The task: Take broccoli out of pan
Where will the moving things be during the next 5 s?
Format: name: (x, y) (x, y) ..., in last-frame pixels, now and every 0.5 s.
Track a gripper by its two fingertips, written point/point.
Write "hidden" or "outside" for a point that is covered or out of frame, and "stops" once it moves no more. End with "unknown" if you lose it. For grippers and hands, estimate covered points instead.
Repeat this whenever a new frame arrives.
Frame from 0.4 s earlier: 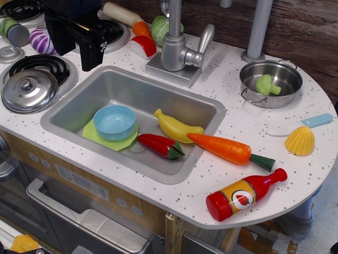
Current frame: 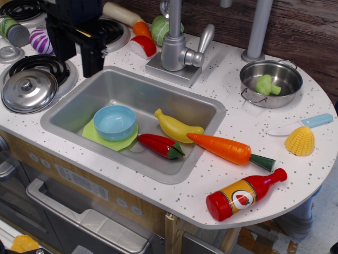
green toy broccoli: (267, 86) (267, 86) (267, 86) (267, 86) (267, 86) (266, 86) (267, 86) (267, 86) (269, 85) (266, 86) (274, 47)
black robot gripper: (65, 60)/(91, 76) (118, 59)/(145, 74) (172, 57)/(199, 73) (225, 56)/(253, 72) (239, 65)/(268, 79) (253, 79)/(282, 92) (257, 81)/(285, 93) (255, 83)/(282, 95) (258, 85)/(275, 92) (255, 84)/(272, 93) (261, 43)/(280, 53)

